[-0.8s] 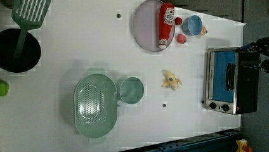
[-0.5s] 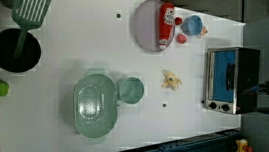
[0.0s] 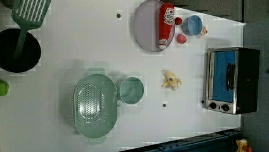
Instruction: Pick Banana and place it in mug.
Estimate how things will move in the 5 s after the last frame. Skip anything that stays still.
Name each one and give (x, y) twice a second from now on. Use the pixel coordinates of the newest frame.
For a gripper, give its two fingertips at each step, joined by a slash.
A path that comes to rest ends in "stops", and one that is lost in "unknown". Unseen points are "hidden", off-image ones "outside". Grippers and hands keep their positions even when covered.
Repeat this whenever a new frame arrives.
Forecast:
peeled yellow toy banana: (171, 80) (171, 80) (171, 80) (171, 81) (171, 79) (171, 76) (184, 80) (227, 75) (216, 80) (196, 86) (153, 90)
black two-finger robot gripper: outside (189, 82)/(202, 91) (179, 82)/(192, 87) (169, 84)/(181, 86) (167, 81)/(175, 83) (167, 79)/(171, 80) (180, 83)/(184, 84) (220, 78)/(224, 80) (208, 85)/(212, 86) (189, 91)/(193, 92) (148, 94)/(152, 95)

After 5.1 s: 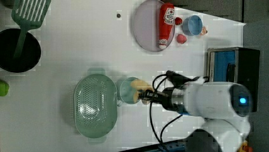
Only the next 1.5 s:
peeled yellow toy banana: (142, 91) (137, 89) (131, 90) (130, 91)
black two-finger robot gripper: (138, 94)/(142, 96) (135, 89)/(134, 94) (133, 86)/(144, 96) (151, 89)/(167, 100)

